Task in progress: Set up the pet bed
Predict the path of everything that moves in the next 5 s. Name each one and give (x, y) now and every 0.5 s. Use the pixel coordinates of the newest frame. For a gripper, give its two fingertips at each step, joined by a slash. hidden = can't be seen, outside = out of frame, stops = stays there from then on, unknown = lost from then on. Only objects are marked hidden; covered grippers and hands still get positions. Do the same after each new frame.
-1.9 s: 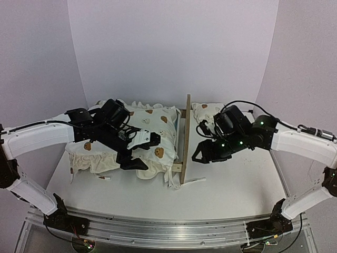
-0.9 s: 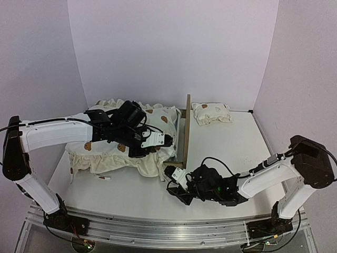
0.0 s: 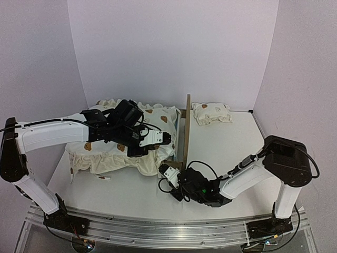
cream bear-print ruffled mattress with ties: (124, 137) (123, 137) (123, 137) (122, 137) (121, 137) (121, 137) (122, 137) (123, 137) (124, 137) (126, 138) (132, 135)
wooden pet bed frame: (130, 140) (130, 140) (130, 140) (130, 140) (130, 140) (130, 140) (131, 139) (132, 139) (132, 139) (132, 139) (138, 134)
robot's left gripper: (153, 148)/(153, 149) (151, 147)/(151, 147) (149, 143)/(149, 143) (147, 143)/(147, 144) (147, 145)/(148, 145) (147, 145)/(147, 145) (149, 145)/(149, 145) (152, 145)/(152, 145) (158, 138)/(159, 138) (155, 138)/(160, 149) (142, 140)/(142, 153)
robot's right gripper: (168, 180)/(169, 179) (165, 167)/(165, 167) (162, 138)/(162, 138) (168, 132)/(168, 132) (165, 127)/(165, 127) (169, 134)/(169, 134) (167, 146)/(168, 140) (177, 150)/(182, 137) (182, 145)/(193, 135) (183, 147)/(197, 144) (191, 141)/(197, 141)

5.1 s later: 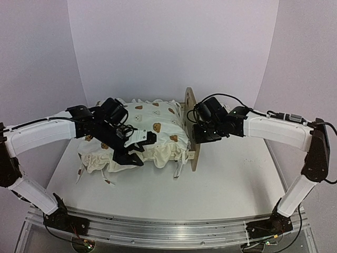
robot's left gripper: (143, 151)/(143, 164) (154, 149)/(155, 165) (156, 145)/(157, 160) (155, 154)/(156, 162) (157, 158)/(157, 159) (161, 146)/(162, 148) (162, 141)/(162, 143) (161, 140)/(162, 141) (160, 140)/(161, 141) (162, 141)/(163, 143) (163, 141)/(164, 142)
robot's right gripper: (193, 137)/(200, 136) (198, 143)/(211, 141) (196, 168)/(205, 165) (189, 176)/(197, 173) (183, 170)/(191, 168) (184, 160)/(193, 159) (185, 148)/(197, 149) (187, 142)/(197, 144) (182, 143)/(191, 146) (185, 140)/(196, 143) (188, 136)/(195, 137)

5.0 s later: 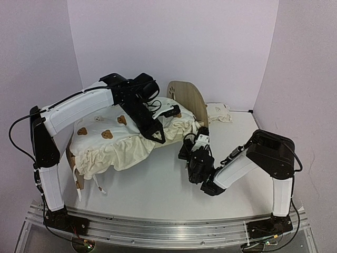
cream bear-print ruffled mattress with ties: (131, 133) (132, 133) (130, 134) (126, 138) stops
wooden pet bed frame: (139, 134) (139, 134) (137, 134) (133, 136) stops
robot's left gripper: (163, 141)/(164, 142) (163, 140)/(164, 142) (155, 148)/(156, 150) (149, 156)/(149, 157) (147, 145)/(146, 156) (164, 172)/(158, 187) (175, 176)/(173, 187) (180, 178)/(178, 186) (177, 184)/(177, 184) stops
robot's right gripper: (187, 136)/(195, 137) (192, 146)/(192, 146) (191, 169)/(191, 169) (180, 187)/(180, 187) (177, 195)/(177, 195) (177, 198)/(177, 198) (175, 197)/(175, 197) (175, 197)/(175, 197) (178, 187)/(181, 188) (180, 150)/(192, 147) (160, 138)/(173, 131)

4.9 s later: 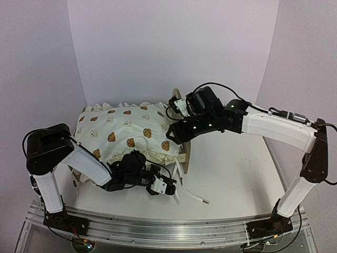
robot's left gripper: (175, 182)/(175, 182) (175, 182)/(175, 183) (173, 188)/(173, 188) (174, 197)/(174, 197) (175, 196)/(175, 196) (176, 192)/(176, 192) (178, 182)/(178, 182) (180, 178)/(180, 178) (179, 177)/(181, 185) (171, 173)/(170, 186) (172, 184)/(167, 198)
robot's right gripper: (167, 137)/(180, 130) (163, 131)/(164, 130) (168, 120)/(168, 120) (158, 124)/(167, 120) (188, 154)/(198, 150) (194, 193)/(204, 188) (192, 200)/(193, 200) (179, 209)/(180, 209) (168, 200)/(168, 200) (176, 197)/(176, 197) (174, 196)/(174, 196)

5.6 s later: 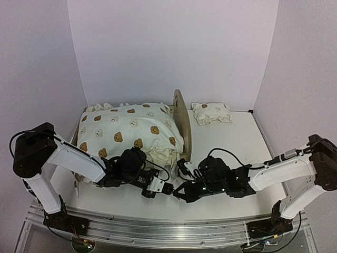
robot's left gripper: (173, 190)/(173, 190) (173, 176)/(173, 176) (168, 174)/(168, 174) (165, 173)/(165, 173) (163, 173)/(163, 173) (169, 173)/(169, 173) (175, 175)/(175, 175) (176, 174)/(176, 174) (176, 174)/(176, 174) (174, 170)/(175, 176) (177, 158)/(177, 169)
robot's right gripper: (174, 193)/(174, 193) (180, 175)/(183, 174) (178, 169)/(185, 167) (175, 163)/(178, 162) (176, 164)/(176, 164) (172, 168)/(173, 168) (174, 174)/(182, 172) (186, 180)/(194, 177) (183, 178)/(186, 176) (186, 178)/(186, 178) (185, 174)/(185, 173)

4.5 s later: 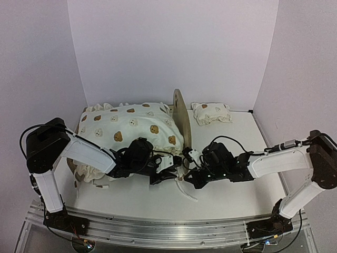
robot's left gripper: (175, 170)/(176, 176) (176, 158)/(176, 169) (181, 164)/(181, 173) (181, 162)/(182, 171) (182, 166)/(182, 166) (182, 165)/(182, 165) (182, 164)/(182, 164) (174, 149)/(174, 149) (169, 150)/(169, 150) (161, 137)/(162, 138) (162, 136)/(162, 136)
robot's right gripper: (185, 178)/(185, 178) (185, 174)/(185, 174) (184, 169)/(184, 169) (184, 170)/(184, 170) (183, 170)/(184, 170) (191, 176)/(199, 170) (183, 187)/(191, 181) (193, 176)/(193, 176) (192, 176)/(192, 176) (179, 176)/(179, 176) (178, 175)/(178, 175)

